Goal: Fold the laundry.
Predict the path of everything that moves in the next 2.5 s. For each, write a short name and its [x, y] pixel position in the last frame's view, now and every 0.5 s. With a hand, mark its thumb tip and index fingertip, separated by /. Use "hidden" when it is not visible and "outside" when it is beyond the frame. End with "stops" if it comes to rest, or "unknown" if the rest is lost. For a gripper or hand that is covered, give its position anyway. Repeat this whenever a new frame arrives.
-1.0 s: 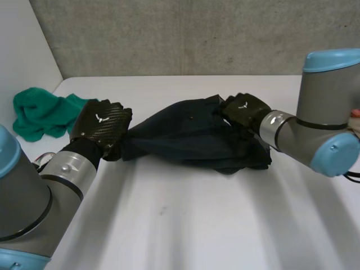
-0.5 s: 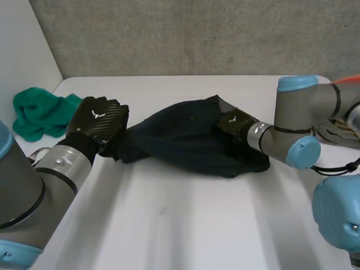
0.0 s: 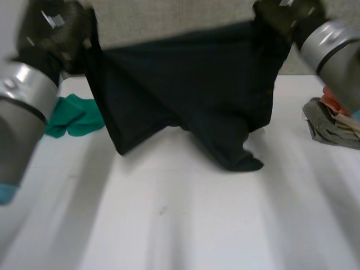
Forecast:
black shorts: [192, 87] [197, 108] [195, 122] [194, 136] [193, 147] [197, 146]
left robot hand: [87, 60]/[93, 41] outside outside outside [140, 200]/[148, 178] [135, 178]/[143, 157]
right robot hand: [263, 35]/[256, 17] outside outside outside [268, 174]/[257, 160] [281, 174]/[268, 157]

